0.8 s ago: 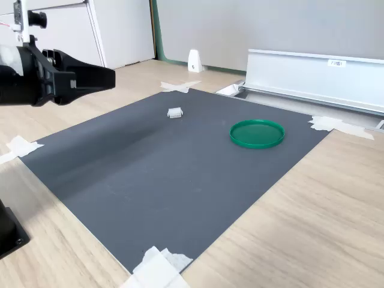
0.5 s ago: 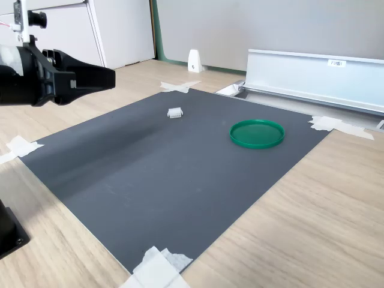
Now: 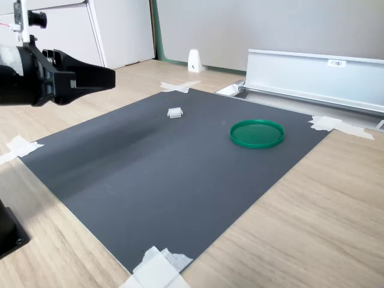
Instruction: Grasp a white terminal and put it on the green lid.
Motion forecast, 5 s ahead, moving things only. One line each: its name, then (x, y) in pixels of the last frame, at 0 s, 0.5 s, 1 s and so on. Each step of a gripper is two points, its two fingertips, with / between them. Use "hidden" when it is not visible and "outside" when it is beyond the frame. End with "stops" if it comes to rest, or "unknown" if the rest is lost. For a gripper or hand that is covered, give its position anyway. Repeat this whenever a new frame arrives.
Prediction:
white terminal: (175, 113) (175, 113) (175, 113) (175, 113) (175, 113) (175, 113) (175, 113) (175, 113) (175, 113) (188, 113) (220, 115)
gripper: (108, 76)/(108, 76) (108, 76)/(108, 76) (108, 82)/(108, 82) (109, 73)/(109, 73) (130, 64)/(130, 64) (170, 60)/(170, 60) (155, 88)/(182, 84) (150, 107)/(186, 108) (155, 111)/(189, 114) (165, 111)/(181, 113) (196, 100)/(213, 103)

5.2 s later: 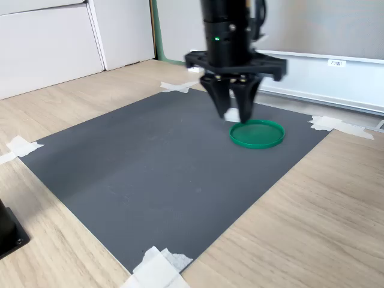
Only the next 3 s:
white terminal: (233, 115) (240, 121) (246, 126) (252, 130) stops
gripper: (223, 110)/(241, 115) (263, 113)/(280, 121) (246, 120)/(263, 126) (241, 126)/(263, 133) (240, 109)/(283, 115) (242, 5)/(244, 5) outside

